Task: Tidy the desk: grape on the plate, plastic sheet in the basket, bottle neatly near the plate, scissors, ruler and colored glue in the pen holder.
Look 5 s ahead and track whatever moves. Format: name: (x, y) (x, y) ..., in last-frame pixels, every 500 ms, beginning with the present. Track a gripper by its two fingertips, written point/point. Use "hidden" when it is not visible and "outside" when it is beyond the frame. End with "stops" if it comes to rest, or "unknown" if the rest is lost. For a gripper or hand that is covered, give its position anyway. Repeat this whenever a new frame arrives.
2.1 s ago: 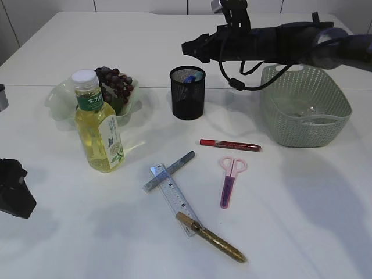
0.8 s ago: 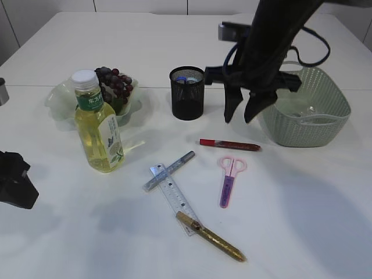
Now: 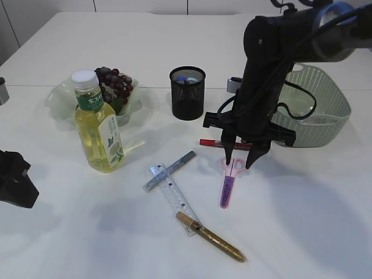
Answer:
pink scissors with purple sheath: (230, 180) (230, 180) (230, 180) (231, 180) (231, 181) (224, 168) (214, 109) (207, 53) (200, 21) (193, 40) (186, 63)
robot's left gripper: (5, 199)/(32, 202) (6, 197)/(34, 199) (9, 193)/(36, 195) (10, 191)/(37, 193) (10, 190)/(37, 193) (10, 191)/(37, 193) (9, 192)/(36, 194) (6, 199)/(32, 201) stops
robot's right gripper: (228, 161)/(246, 165) (220, 175)/(241, 180) (216, 175)/(239, 180) (218, 179)/(240, 184) (226, 180)/(237, 182) (219, 173)/(229, 174) (211, 113)/(219, 116) (197, 39)/(203, 44) (197, 15)/(202, 17) (188, 37)/(194, 35) (185, 44)/(197, 40)

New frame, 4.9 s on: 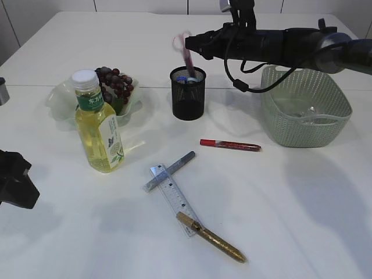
pink scissors with purple sheath: (186, 56) (187, 83) (187, 92) (187, 92) hidden hidden hidden hidden hidden hidden hidden
clear plastic ruler: (176, 200) (176, 200) (176, 200) (176, 200) (176, 200) (176, 200) (176, 200) (176, 200) (175, 198) (176, 182) (188, 127)
robot's left gripper: (7, 200)/(33, 202) (7, 200)/(33, 202) (6, 200)/(32, 203) (2, 199)/(28, 202) outside/(7, 179) outside outside outside outside outside outside
robot's right gripper: (187, 43)/(196, 41) (193, 42)/(206, 41) (244, 30)/(262, 31) (226, 92)/(248, 89) (170, 163)/(194, 157) (161, 186)/(187, 175) (161, 194)/(185, 182) (162, 204)/(186, 192) (167, 206)/(182, 198) (159, 192)/(173, 185) (170, 133)/(184, 131)

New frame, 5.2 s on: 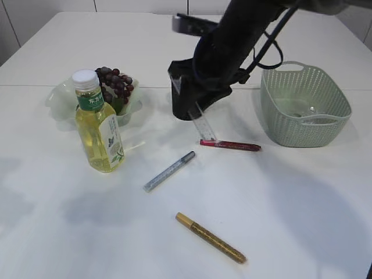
clear plastic ruler: (192, 109) (210, 42) (205, 2) (198, 17) (191, 33) (189, 51) (183, 84) stops
robot's right gripper: (182, 109)/(196, 109) (200, 46)/(210, 48) (194, 1)/outside (185, 27)/(194, 23) (183, 36)/(191, 31) (182, 45)/(191, 39) (181, 44)/(195, 40) (206, 44)/(220, 43) (241, 68)/(257, 65) (223, 104)/(233, 91) (211, 121)/(215, 107)

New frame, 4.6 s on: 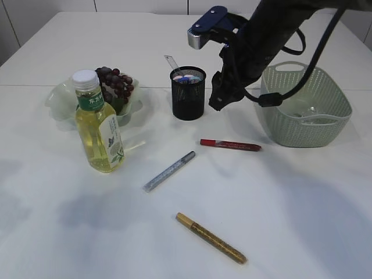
red glitter glue pen: (230, 145) (230, 145) (230, 145) (230, 145) (230, 145) (230, 145) (231, 148) (229, 134) (215, 86) (197, 44) (195, 35)
robot's right gripper: (216, 106)/(225, 93) (211, 126)/(215, 113) (226, 136)/(228, 124) (224, 147)/(225, 134) (222, 149)/(224, 137) (221, 153)/(223, 141) (221, 150)/(222, 145) (220, 147)/(220, 143) (209, 84)/(211, 81) (192, 35)/(194, 34) (192, 31)/(195, 30)

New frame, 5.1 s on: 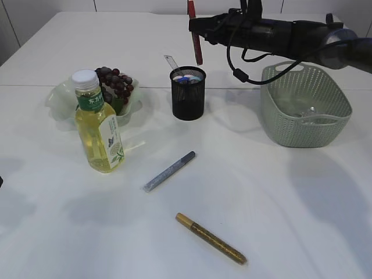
red glitter glue pen: (195, 33) (192, 64) (190, 87) stops
robot's right gripper: (192, 25)/(195, 24) (187, 42)/(192, 41) (186, 43)/(196, 42) (212, 24)/(226, 26) (214, 52)/(232, 51) (196, 160)/(214, 149) (198, 213)/(214, 198) (190, 228)/(204, 213) (186, 226)/(200, 211) (188, 236)/(202, 221) (189, 232)/(196, 225)

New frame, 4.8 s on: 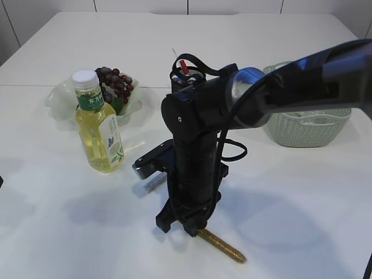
gold glitter glue pen: (211, 238) (209, 242) (205, 242) (203, 241) (202, 242) (205, 209) (208, 110) (207, 46) (200, 34) (197, 62) (195, 88)
robot's right gripper: (189, 233)/(199, 223) (189, 232)/(194, 227) (184, 233)/(190, 227) (183, 231)/(188, 226) (182, 232)/(187, 227) (193, 200)/(198, 197) (201, 92)/(206, 93) (204, 30)/(208, 32) (199, 17)/(202, 18) (197, 29)/(201, 29) (191, 38)/(199, 37)

